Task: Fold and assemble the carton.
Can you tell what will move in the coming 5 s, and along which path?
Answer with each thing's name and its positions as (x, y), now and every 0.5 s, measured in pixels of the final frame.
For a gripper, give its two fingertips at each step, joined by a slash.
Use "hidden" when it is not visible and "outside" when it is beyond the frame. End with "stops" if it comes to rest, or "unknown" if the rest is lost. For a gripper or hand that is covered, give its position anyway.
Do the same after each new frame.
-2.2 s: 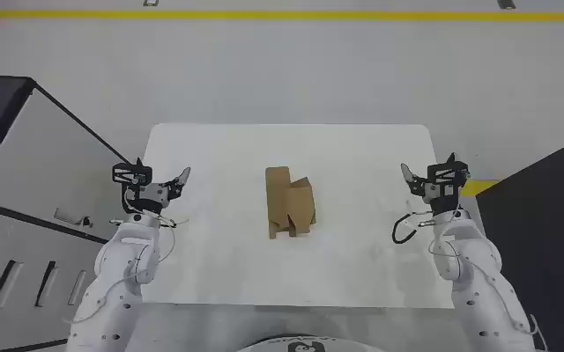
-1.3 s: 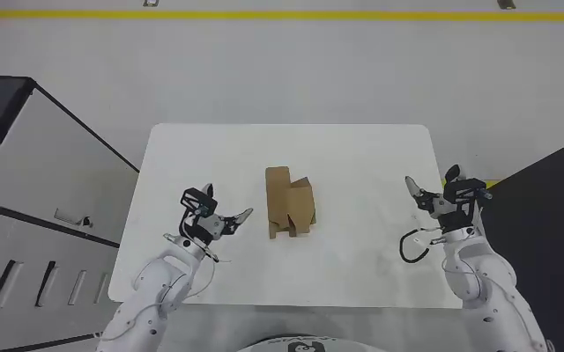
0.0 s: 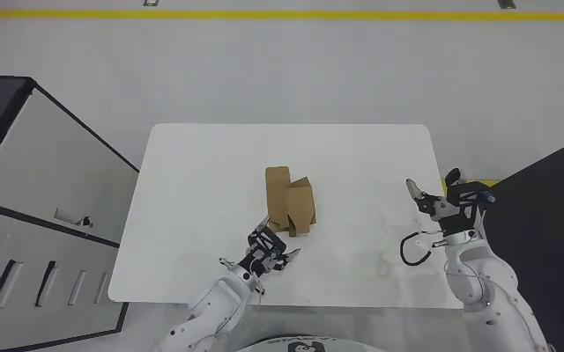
brown cardboard carton: (290, 203) (290, 203) (290, 203) (288, 199) (286, 196) (285, 194) (284, 194) (284, 193) (296, 193) (314, 200) (322, 209)
robot's left gripper: (263, 215)/(300, 252) (263, 213)/(298, 247) (264, 206)/(298, 238) (268, 207)/(298, 234) (264, 204)/(292, 228) (262, 202)/(287, 223) (269, 202)/(287, 218) (270, 204)/(276, 209) (281, 196)/(281, 197) (291, 198)/(291, 199) (300, 204)/(300, 204)
robot's right gripper: (402, 182)/(455, 172) (402, 182)/(455, 172) (402, 182)/(455, 172) (402, 182)/(455, 172) (402, 182)/(455, 172) (402, 182)/(455, 172) (402, 182)/(455, 172) (402, 182)/(455, 172) (402, 182)/(455, 172) (401, 182)/(452, 172) (390, 208)/(412, 176)

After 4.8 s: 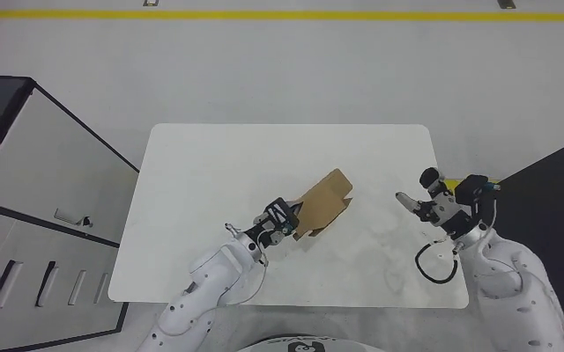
brown cardboard carton: (320, 206) (324, 213) (328, 220) (330, 221) (331, 222) (329, 224) (330, 219) (329, 216) (328, 217) (332, 222) (335, 222)
robot's left gripper: (298, 202)/(298, 203) (301, 205)/(301, 205) (307, 211)/(307, 211) (309, 211)/(309, 212) (309, 211)/(309, 212) (307, 211)/(307, 212) (307, 207)/(307, 207) (306, 202)/(307, 203) (307, 203)/(307, 203) (311, 210)/(311, 211) (313, 208)/(313, 209)
robot's right gripper: (393, 196)/(427, 172) (389, 208)/(411, 177) (378, 220)/(378, 192) (381, 216)/(378, 191) (381, 216)/(378, 191) (381, 213)/(370, 195) (385, 208)/(368, 201) (375, 219)/(357, 213) (374, 225)/(355, 219) (359, 224)/(347, 219) (346, 224)/(341, 221)

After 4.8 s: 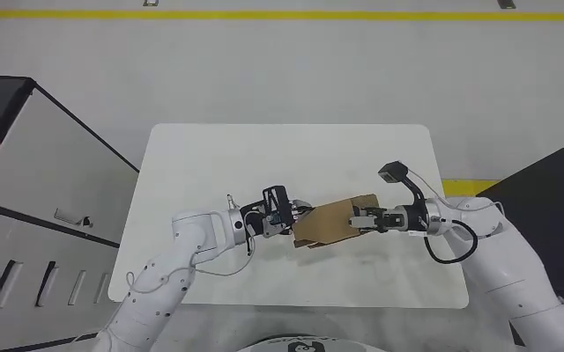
brown cardboard carton: (333, 221) (337, 224) (339, 220) (344, 216) (347, 211) (346, 208) (344, 209) (344, 209) (346, 204) (346, 199) (344, 198)
robot's left gripper: (312, 207)/(312, 208) (316, 210)/(316, 210) (315, 198)/(320, 217) (293, 178)/(311, 229) (295, 196)/(295, 196) (300, 202)/(300, 202) (313, 203)/(314, 204) (321, 202)/(322, 202) (313, 184)/(314, 185) (304, 196)/(304, 197) (325, 210)/(325, 210)
robot's right gripper: (350, 224)/(342, 220) (342, 225)/(339, 222) (341, 224)/(341, 224) (349, 219)/(348, 219) (353, 213)/(353, 213) (352, 208)/(352, 208) (345, 210)/(344, 210) (346, 209)/(346, 209) (350, 204)/(350, 205) (358, 197)/(357, 197) (354, 198)/(354, 198)

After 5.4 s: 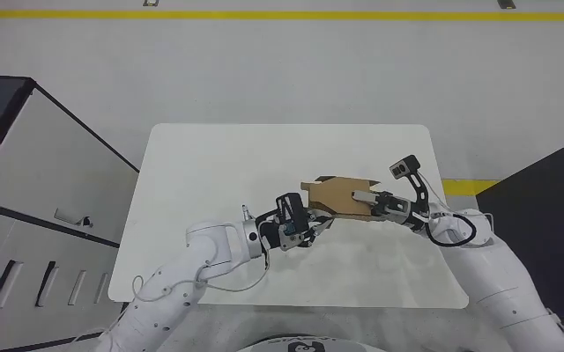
brown cardboard carton: (342, 198) (344, 198) (347, 210) (348, 220) (347, 226) (345, 231) (345, 231) (350, 220) (356, 209) (358, 206) (352, 205)
robot's left gripper: (333, 217)/(333, 218) (317, 206)/(317, 207) (317, 205)/(317, 205) (320, 201)/(320, 202) (321, 202)/(321, 203) (322, 204)/(323, 205) (330, 207)/(330, 208) (307, 187)/(308, 188) (302, 185)/(302, 186) (293, 185)/(293, 185) (306, 197)/(306, 197)
robot's right gripper: (350, 196)/(350, 196) (354, 197)/(354, 197) (358, 212)/(357, 212) (356, 224)/(355, 225) (353, 230)/(353, 230) (351, 234)/(350, 234) (350, 237)/(349, 237) (362, 219)/(362, 219) (366, 212)/(366, 212) (371, 206)/(370, 206) (369, 202)/(369, 203)

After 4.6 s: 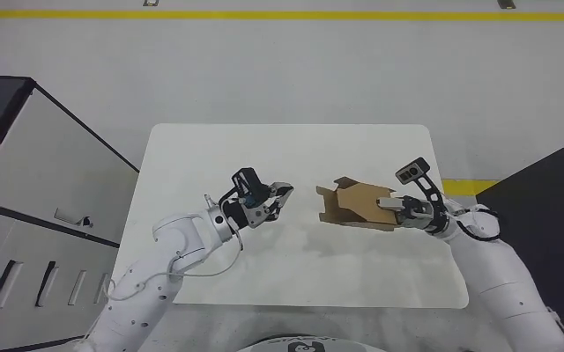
robot's left gripper: (293, 187)/(293, 188) (310, 197)/(311, 197) (321, 201)/(321, 202) (327, 207)/(327, 208) (334, 213)/(334, 214) (332, 215)/(332, 216) (338, 221)/(339, 222) (329, 211)/(329, 211) (324, 208)/(324, 208) (337, 217)/(337, 218) (342, 221)/(343, 222)
robot's right gripper: (374, 205)/(373, 205) (365, 204)/(365, 204) (359, 204)/(358, 205) (359, 202)/(359, 202) (355, 207)/(355, 207) (358, 205)/(357, 205) (356, 209)/(355, 209) (362, 209)/(362, 209) (367, 200)/(367, 201) (364, 203)/(363, 203) (366, 209)/(365, 209)

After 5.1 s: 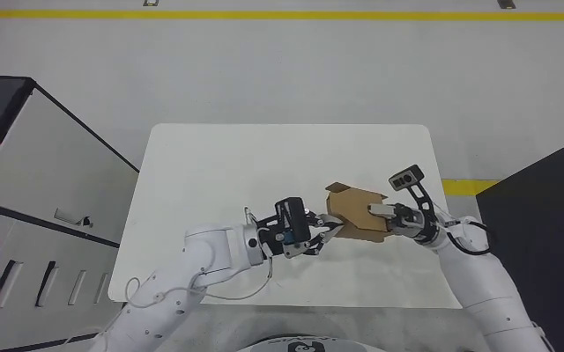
robot's left gripper: (344, 223)/(344, 224) (348, 228)/(348, 229) (347, 225)/(347, 225) (342, 213)/(342, 213) (344, 212)/(344, 213) (343, 208)/(343, 208) (336, 199)/(336, 199) (354, 207)/(354, 207) (326, 184)/(326, 184) (315, 178)/(315, 178) (325, 186)/(326, 186)
robot's right gripper: (365, 210)/(364, 211) (363, 214)/(363, 214) (362, 213)/(361, 213) (366, 206)/(365, 206) (365, 205)/(364, 205) (365, 204)/(364, 204) (359, 211)/(358, 211) (353, 215)/(353, 216) (370, 207)/(369, 208) stops

